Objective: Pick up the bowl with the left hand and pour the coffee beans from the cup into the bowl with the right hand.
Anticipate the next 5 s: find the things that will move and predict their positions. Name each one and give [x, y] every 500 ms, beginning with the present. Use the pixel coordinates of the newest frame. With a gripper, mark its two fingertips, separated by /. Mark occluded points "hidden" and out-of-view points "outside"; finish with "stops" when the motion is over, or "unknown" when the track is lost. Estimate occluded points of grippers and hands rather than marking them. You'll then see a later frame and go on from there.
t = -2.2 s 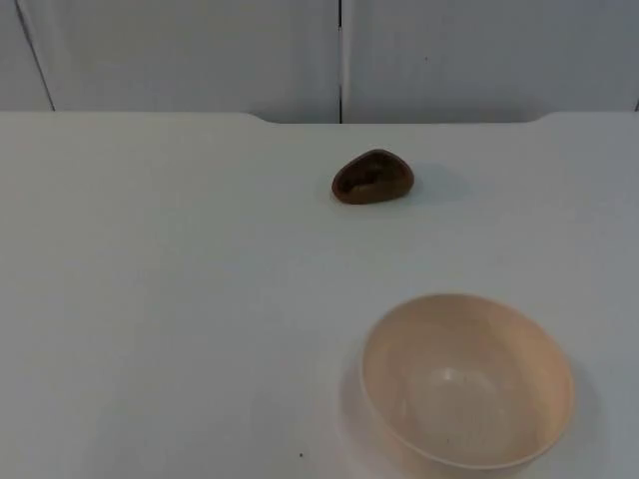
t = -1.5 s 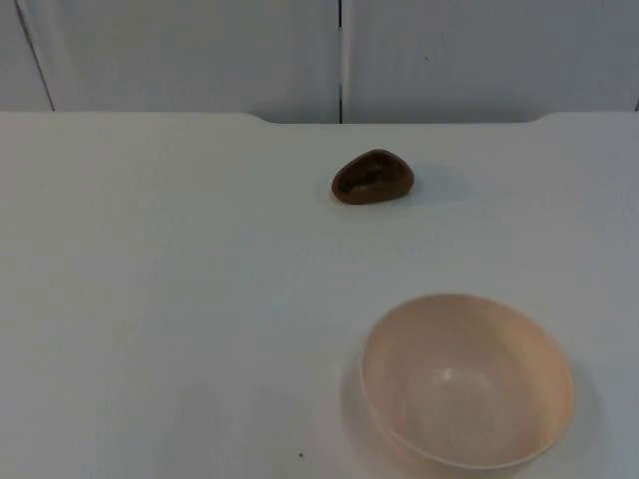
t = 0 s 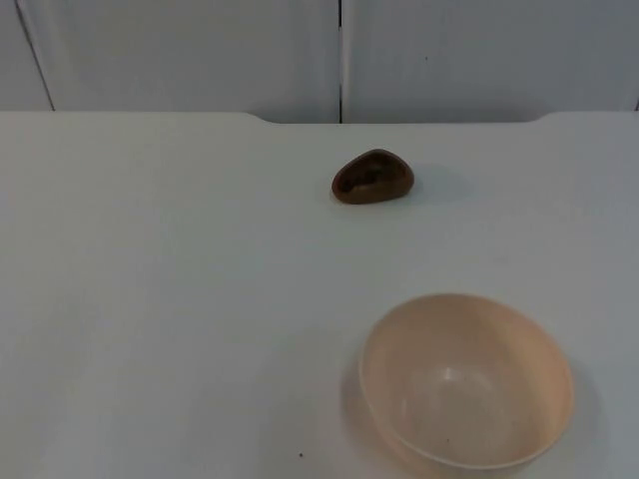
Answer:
pink plastic bowl: [466, 384] [466, 384] [466, 384] [466, 384] [466, 384] [466, 384] [466, 384] [466, 384] [466, 384] [466, 384] [418, 341]
robot's left gripper: outside outside/[10, 186] [8, 180]/[116, 166] [123, 184]/[236, 184] [204, 237]/[312, 238] [280, 309]/[386, 323] [301, 344]/[404, 346] [311, 360]/[412, 362] [316, 373]/[406, 375] [343, 373]/[384, 374] [366, 372]/[368, 372]

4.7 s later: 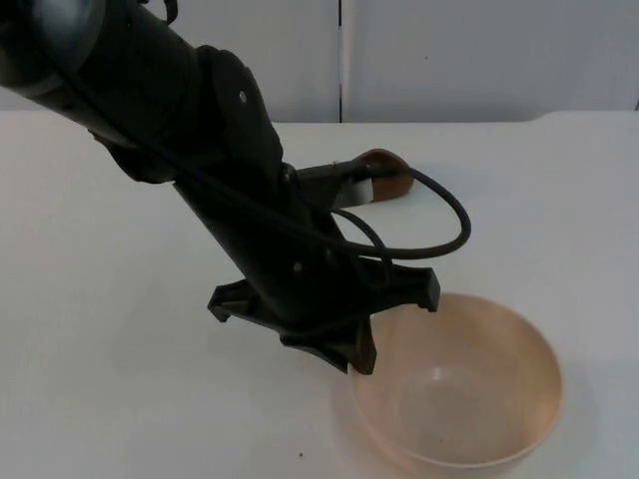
pink plastic bowl: [455, 383] [394, 313] [324, 247] [255, 206] [238, 238] [241, 267] [224, 268] stops
robot's left gripper: [360, 373]/[373, 373] [356, 362]/[358, 362] [227, 244]/[229, 244] [176, 219]/[178, 219] [137, 247]/[139, 247] [147, 255]/[149, 255] [134, 258]/[135, 258] stops

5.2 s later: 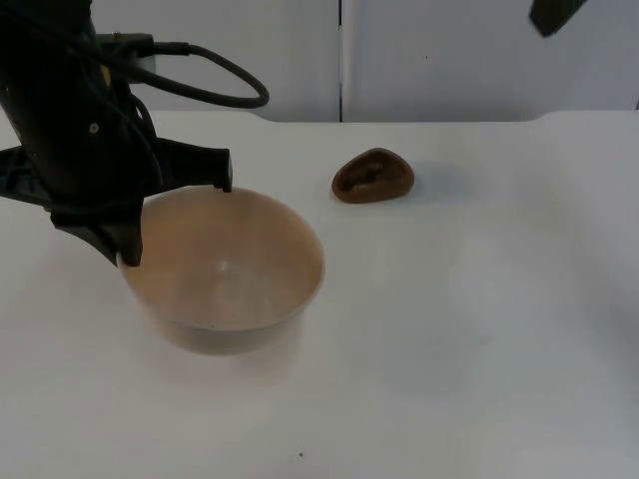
brown wooden cup: [373, 178] [373, 178] [373, 178] [373, 178] [374, 178] [375, 181] [375, 181] [376, 180] [392, 175] [389, 169] [412, 108]
coffee beans: [360, 180] [360, 180] [360, 180] [360, 180] [361, 180] [362, 183] [362, 183] [363, 182] [378, 177] [375, 171] [395, 111]
robot's right gripper: [560, 16]/outside [475, 70]/[543, 50] [407, 117]/[465, 94] [384, 128]/[438, 104] [381, 152]/[431, 128] [383, 170]/[428, 148] [389, 161]/[432, 143] [397, 168]/[432, 154] [411, 162]/[418, 159] [409, 154]/[415, 152] [414, 118]/[421, 116]

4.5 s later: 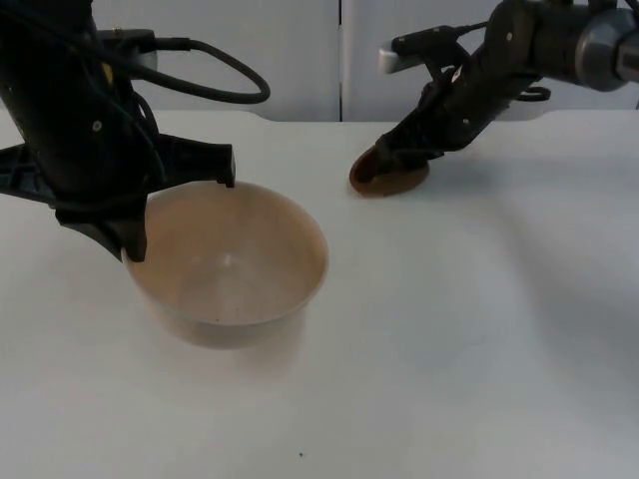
pink plastic bowl: [226, 263] [226, 263] [227, 263] [229, 262] [231, 261] [233, 261] [236, 259] [240, 258] [245, 257] stops
brown wooden cup: [389, 169] [412, 108] [434, 48] [425, 46] [408, 57] [391, 69] [348, 70] [333, 82] [338, 57] [334, 31] [330, 5]
coffee beans: [375, 171] [395, 111] [415, 51] [403, 52] [382, 68] [362, 84] [318, 92] [305, 112] [310, 93] [310, 65] [310, 38]
robot's left gripper: [135, 254]/[137, 254] [136, 253]/[138, 253] [136, 253]/[138, 253] [137, 252]/[139, 252] [140, 251]/[142, 251] [144, 253]/[146, 253] [146, 253]/[148, 253] [149, 253]/[151, 253] [154, 254]/[156, 254] stops
robot's right gripper: [409, 154]/[415, 152] [414, 118]/[421, 116] [452, 23]/[460, 20] outside [547, 35]/[556, 32] [435, 29]/[445, 22] [372, 2]/outside [343, 37]/[352, 27] outside outside outside

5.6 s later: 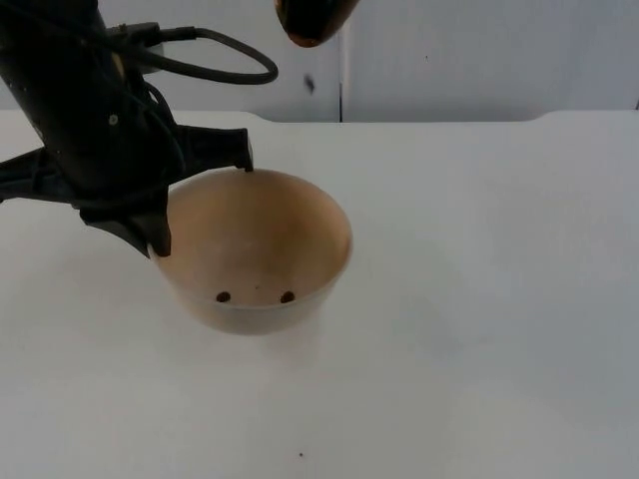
brown wooden cup: [319, 0] hidden hidden hidden hidden [315, 0] [321, 0] [329, 0] [367, 6] [425, 15] [483, 82]
coffee beans: [305, 22] [281, 127] [258, 292] [258, 292] [256, 292] [256, 292] [254, 291] [250, 290] [249, 288] [249, 286] [249, 282]
robot's left gripper: [161, 250]/[162, 250] [161, 249]/[162, 249] [162, 249]/[163, 248] [162, 249]/[163, 248] [162, 249]/[163, 248] [162, 249]/[164, 249] [163, 249]/[164, 248] [163, 248]/[164, 248] [163, 248]/[164, 248] [164, 245]/[165, 245] [164, 231]/[165, 231]
robot's right gripper: outside outside outside outside outside outside outside outside outside outside [522, 38]/[533, 34]

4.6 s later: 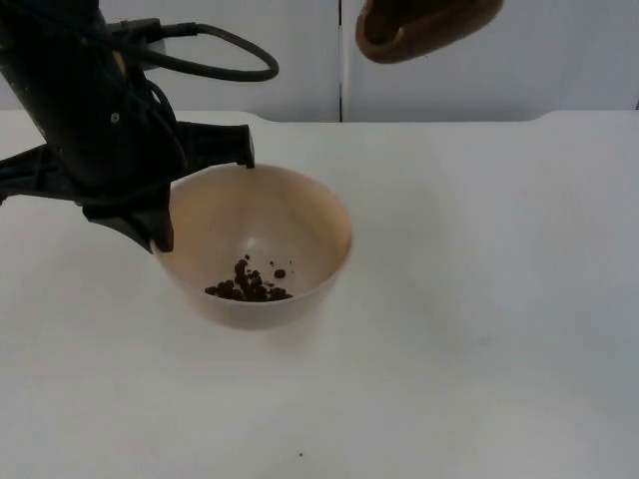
pink plastic bowl: [253, 246] [252, 237] [258, 291] [258, 295] [259, 298] stops
brown wooden cup: [429, 14] [496, 99] [524, 211] [519, 252] [513, 293] [510, 318] stops
coffee beans: [249, 286] [249, 280] [252, 332] [256, 335] [260, 338] stops
robot's left gripper: [164, 245]/[165, 245] [166, 236]/[167, 236] [176, 287]/[177, 287] [183, 307]/[185, 307] [183, 307]/[184, 307] [170, 311]/[187, 311] [146, 282]/[219, 281] [139, 196]/[217, 193] [113, 78]/[197, 74] outside outside
robot's right gripper: outside [533, 81]/[544, 78] [565, 205]/[575, 203] [557, 274]/[567, 273] [543, 310]/[552, 308] [527, 315]/[564, 308] [517, 268]/[573, 259] [572, 170]/[637, 161] outside outside outside

